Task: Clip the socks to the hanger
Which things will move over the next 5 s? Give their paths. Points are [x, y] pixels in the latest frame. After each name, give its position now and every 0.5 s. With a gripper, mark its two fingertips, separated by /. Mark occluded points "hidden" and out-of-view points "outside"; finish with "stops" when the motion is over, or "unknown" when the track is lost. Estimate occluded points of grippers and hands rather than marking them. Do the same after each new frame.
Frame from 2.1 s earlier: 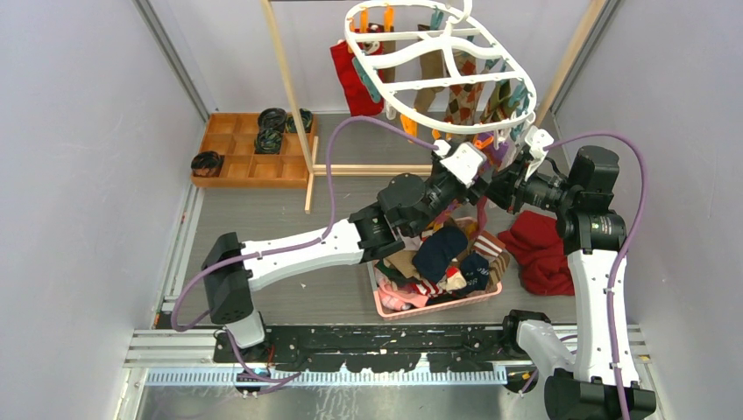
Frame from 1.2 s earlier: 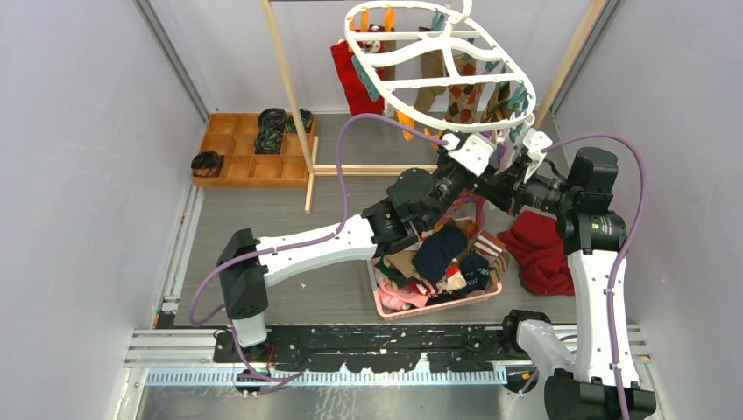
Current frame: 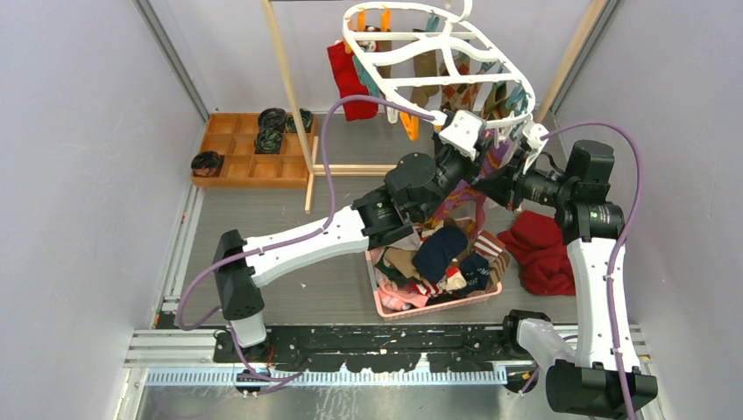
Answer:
white oval clip hanger: [439, 65] [443, 64] [448, 63] [452, 62] [453, 61] [454, 61] [457, 60] stops
robot's right gripper: [474, 184]/[474, 183] [474, 172]/[475, 171] [472, 163]/[473, 163] [470, 167]/[470, 166] [471, 164]/[471, 163] [473, 160]/[473, 159] stops

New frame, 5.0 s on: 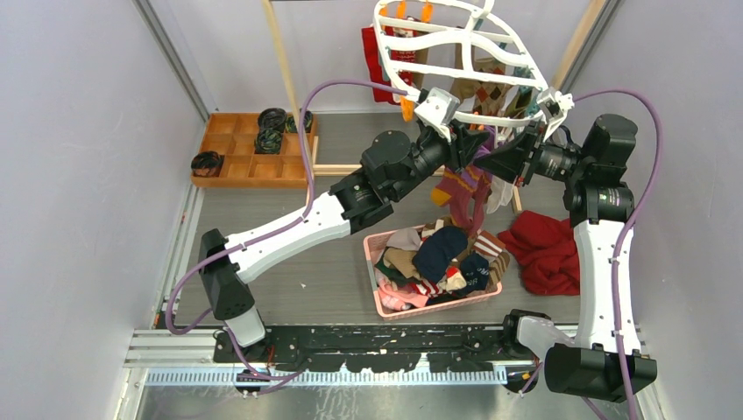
robot's right gripper: [475, 160]/[476, 160] [474, 166]/[475, 165] [473, 173]/[473, 172] [471, 174]/[472, 173] [469, 177]/[469, 176] [476, 184]/[476, 183] [470, 170]/[470, 169] stops

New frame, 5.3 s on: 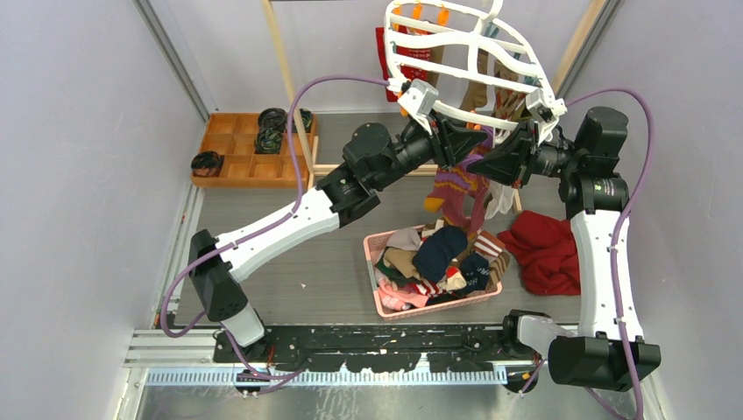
purple striped sock: [460, 183] [460, 183] [460, 183] [460, 183] [460, 183] [461, 182] [461, 182] [462, 187] [477, 202] [467, 199] [465, 190]
robot's left gripper: [478, 126]/[485, 131] [480, 128]/[486, 134] [480, 129]/[486, 134] [480, 129]/[487, 135] [481, 129]/[487, 135] [480, 129]/[486, 135] [481, 128]/[486, 134] [487, 130]/[491, 138] [493, 143]/[495, 153] [486, 145]/[489, 154] [479, 130]/[483, 136]
robot's right gripper: [468, 166]/[468, 165] [468, 166]/[468, 165] [468, 165]/[468, 164] [468, 165]/[468, 164] [467, 167]/[467, 165] [468, 163]/[468, 162] [468, 163]/[468, 162] [467, 176]/[467, 175] [466, 206]/[466, 204] [470, 187]/[470, 185] [469, 167]/[469, 166]

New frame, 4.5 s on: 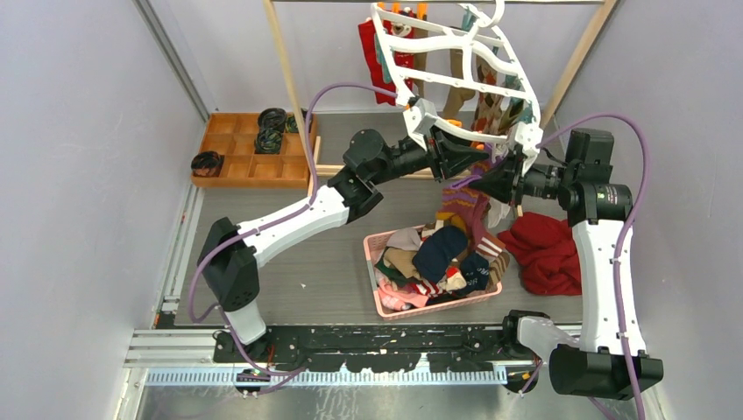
purple striped sock: [467, 198] [465, 190] [462, 183] stops
robot's left gripper: [486, 145]/[489, 153] [478, 129]/[483, 136] [478, 129]/[482, 136] [478, 131]/[483, 138] [478, 131]/[482, 138] [477, 128]/[481, 136] [474, 127]/[478, 135] [477, 130]/[480, 138] [478, 129]/[481, 138] [477, 126]/[482, 142] [468, 126]/[477, 155]
robot's right gripper: [470, 183]/[470, 182] [469, 167]/[469, 166] [468, 163]/[468, 162] [467, 159]/[468, 158] [467, 160]/[467, 160] [467, 162]/[467, 161] [467, 163]/[467, 163] [468, 162]/[468, 161] [468, 160]/[468, 159] stops

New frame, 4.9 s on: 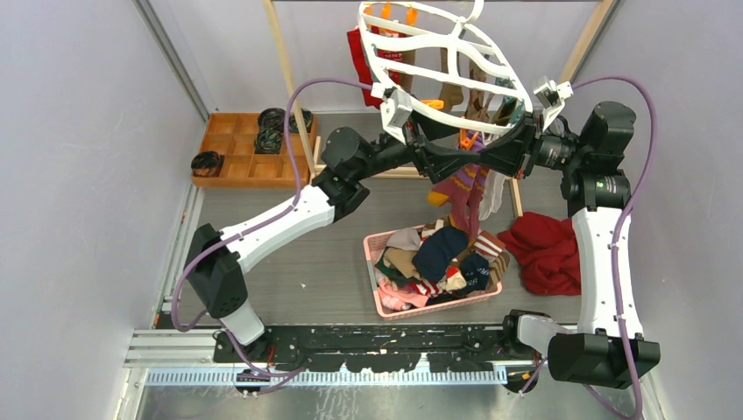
purple striped sock: [464, 181] [468, 183] [474, 183] [489, 172] [504, 161] [519, 149] [508, 162] [502, 173] [498, 176] [484, 181] [475, 182]
robot's left gripper: [470, 125]/[479, 154] [441, 150]/[452, 178] [414, 178]/[427, 203] [369, 220]/[387, 243] [357, 235]/[374, 253] [353, 236]/[371, 254] [353, 239]/[371, 255] [353, 242]/[371, 258] [353, 245]/[372, 259] [353, 246]/[371, 260] [351, 251]/[368, 265]
robot's right gripper: [471, 156]/[471, 155] [478, 157]/[478, 157] [492, 156]/[493, 155] [519, 141]/[523, 140] [532, 131]/[538, 130] [539, 116]/[545, 115] [530, 138]/[541, 137] [518, 155]/[536, 152] [513, 180]/[535, 176] [501, 207]/[523, 200] [494, 220]/[516, 211]

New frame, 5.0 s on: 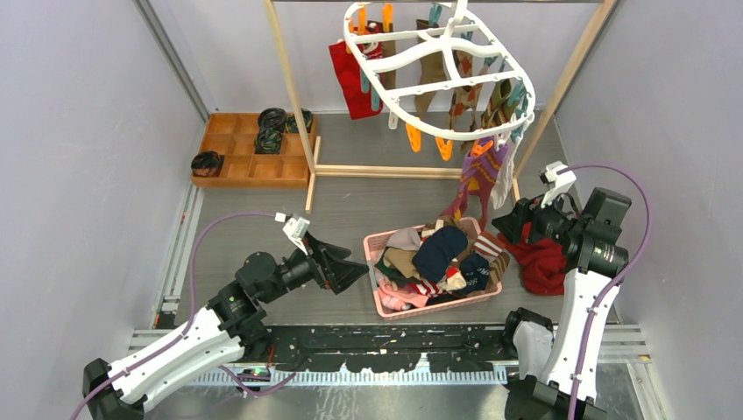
purple striped sock: [475, 182] [464, 181] [462, 181] [463, 181] [466, 181] [472, 181] [477, 181] [483, 180] [488, 179] stops
robot's left gripper: [351, 251]/[368, 265] [350, 254]/[367, 268] [343, 253]/[356, 262] [317, 210]/[336, 200] [323, 212]/[345, 203] [330, 209]/[351, 201] [334, 213]/[353, 207] [343, 241]/[362, 247] [362, 249]/[375, 265] [394, 251]/[408, 272] [417, 240]/[429, 250]
robot's right gripper: [494, 220]/[516, 211] [492, 230]/[513, 216] [485, 238]/[509, 219] [486, 233]/[510, 218] [487, 229]/[512, 216] [488, 229]/[513, 216] [487, 229]/[513, 216] [479, 241]/[502, 221] [466, 283]/[473, 250] [461, 279]/[468, 251] [462, 276]/[471, 250]

